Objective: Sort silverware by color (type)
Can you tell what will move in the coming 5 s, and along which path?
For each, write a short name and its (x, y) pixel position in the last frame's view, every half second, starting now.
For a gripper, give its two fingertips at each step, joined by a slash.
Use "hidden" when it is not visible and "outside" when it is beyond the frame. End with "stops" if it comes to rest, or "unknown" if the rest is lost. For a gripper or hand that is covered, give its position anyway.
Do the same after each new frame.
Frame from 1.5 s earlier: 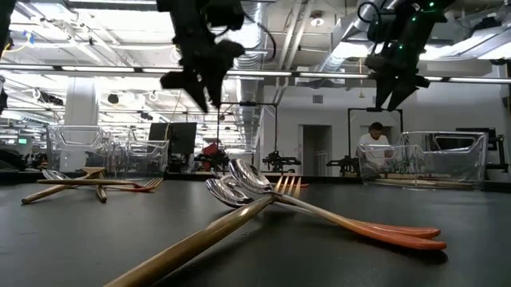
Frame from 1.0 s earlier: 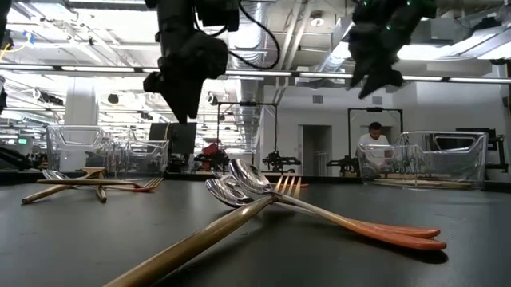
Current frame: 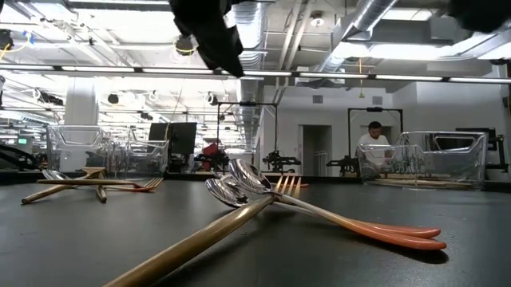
gold fork: hidden hidden hidden hidden hidden hidden hidden (320, 94) (275, 70) stops
robot's left gripper: (240, 74)/(235, 62) (214, 89)/(206, 79) (170, 99)/(164, 87) (160, 79)/(155, 66) (160, 81)/(155, 69) (162, 81)/(158, 70) (185, 79)/(187, 68) (249, 47)/(255, 34) (262, 55)/(268, 44) (270, 51)/(273, 46) (269, 52)/(269, 52)
robot's right gripper: outside outside outside outside outside outside outside (301, 87)/(301, 88) (268, 62)/(269, 63) (270, 66)/(270, 67) (270, 65)/(272, 69)

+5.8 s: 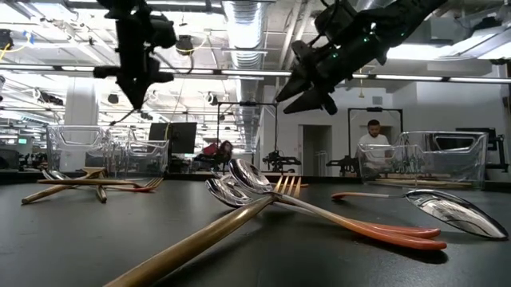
gold fork: (130, 113) (128, 171) (129, 173) stops
robot's left gripper: (137, 109)/(137, 110) (132, 118)/(139, 118) (207, 87)/(212, 83) (204, 88)/(207, 81) (198, 79)/(200, 70) (198, 77)/(200, 69) (199, 80)/(202, 73) (206, 75)/(209, 68) (205, 76)/(209, 68) (205, 77)/(209, 70) (212, 67)/(216, 59)
robot's right gripper: (275, 100)/(283, 111) (279, 108)/(288, 120) (324, 134)/(338, 143) outside outside outside outside outside outside outside outside

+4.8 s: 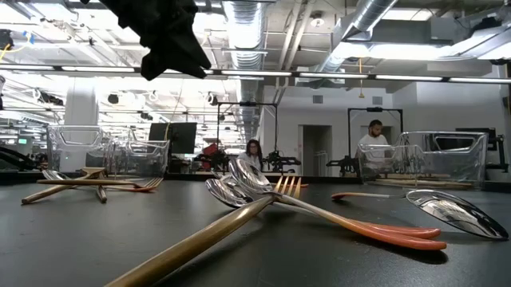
gold fork: hidden (430, 110) (322, 63) (290, 44) (280, 39) (278, 41) (271, 48) (179, 96) (132, 118) (133, 142) (134, 165)
robot's left gripper: (206, 75)/(209, 68) (235, 40)/(237, 29) (280, 32)/(283, 2) (283, 31)/(286, 6) (284, 23)/(285, 2) (283, 14)/(283, 12) (274, 37)/(274, 37) (182, 91)/(182, 91) (134, 120)/(135, 120) (135, 123)/(144, 122) (173, 93)/(178, 88)
robot's right gripper: outside (417, 106)/(418, 107) (298, 46)/(298, 47) (284, 37)/(284, 37) (280, 38)/(280, 39) (275, 36)/(275, 36) (276, 43)/(280, 51) (278, 62)/(286, 72) (284, 81)/(292, 89) (286, 85)/(295, 93) (290, 111)/(301, 121)

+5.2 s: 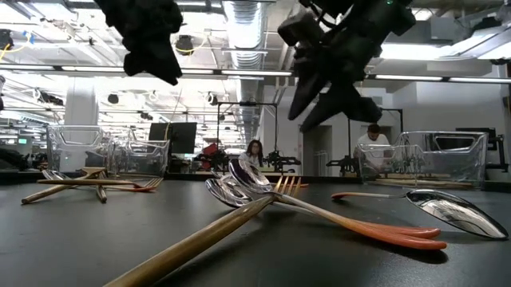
gold fork: (214, 232) (203, 234) (192, 236) (201, 232) (239, 219) (278, 207) (311, 201) (336, 204) (360, 207) (375, 209) (375, 209)
orange-handled spoon: (330, 214) (329, 211) (329, 209) (323, 206) (307, 202) (291, 199) (281, 197) stops
robot's left gripper: (176, 83)/(180, 77) (163, 86)/(164, 78) (164, 85)/(166, 78) (165, 85)/(167, 78) (168, 84)/(171, 78) (180, 77)/(184, 71) (181, 76)/(185, 69) (182, 76)/(186, 69) (181, 76)/(185, 69) (165, 86)/(168, 80) (157, 91)/(160, 86)
robot's right gripper: (289, 119)/(302, 132) (271, 163)/(283, 178) (287, 178)/(297, 190) (289, 181)/(290, 182) (330, 135)/(330, 135) (329, 144)/(346, 151) (307, 162)/(337, 177) (309, 197)/(331, 204) (297, 182)/(310, 187) (250, 120)/(268, 135) (274, 147)/(277, 149)

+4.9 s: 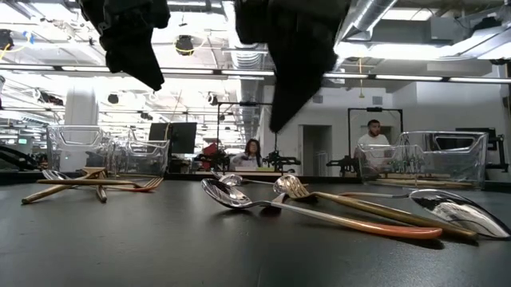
gold fork: (375, 209) (372, 212) (368, 215) (365, 218) (364, 219) (363, 220) (365, 219) (394, 205) (334, 147) (274, 88) (224, 42)
orange-handled spoon: (279, 197) (271, 196) (260, 195) (252, 195) (247, 196) (243, 197) stops
orange-handled spoon: (319, 214) (313, 217) (305, 220) (298, 222) (292, 224) (286, 226) stops
orange-handled spoon: (427, 204) (427, 204) (427, 204) (427, 204) (427, 204) (427, 204) (428, 203) (443, 194) stops
robot's left gripper: (159, 89)/(161, 84) (128, 121)/(131, 116) (130, 122)/(134, 117) (131, 118)/(134, 112) (126, 116)/(128, 109) (133, 113)/(136, 107) (137, 112)/(140, 106) (137, 112)/(140, 106) (156, 96)/(159, 87) (205, 60)/(210, 45) (225, 38)/(231, 23)
robot's right gripper: (272, 129)/(274, 132) (297, 167)/(307, 171) (319, 170)/(336, 178) (323, 211)/(343, 214) (313, 168)/(333, 177) (289, 179)/(315, 192) (309, 223)/(335, 227) (331, 203)/(334, 203) (268, 131)/(269, 131) (225, 41)/(226, 41) (215, 18)/(215, 19)

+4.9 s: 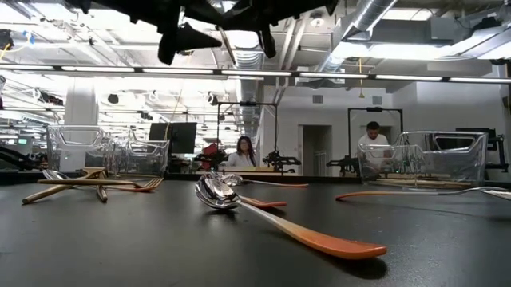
gold fork: (225, 41) (219, 46) (189, 80) (142, 133) (141, 173) stops
gold fork: (100, 183) (100, 183) (100, 183) (100, 183) (100, 183) (100, 183) (100, 183) (103, 183) (124, 156) (155, 183) (157, 185)
robot's left gripper: (222, 43)/(229, 25) (230, 33)/(230, 31) (164, 92)/(164, 92) (124, 129)/(128, 130) (139, 108)/(151, 105) (138, 90)/(150, 83) (130, 91)/(141, 84) (129, 91)/(141, 84) (128, 90)/(140, 82) (121, 92)/(133, 85) (121, 92)/(133, 85)
robot's right gripper: (215, 20)/(216, 21) (215, 8)/(215, 9) (232, 48)/(239, 62) (236, 56)/(243, 70) (218, 85)/(228, 100) (160, 141)/(173, 155) (151, 173)/(167, 185) (141, 177)/(148, 182) (158, 181)/(169, 187) (152, 153)/(168, 164) (146, 171)/(158, 181)

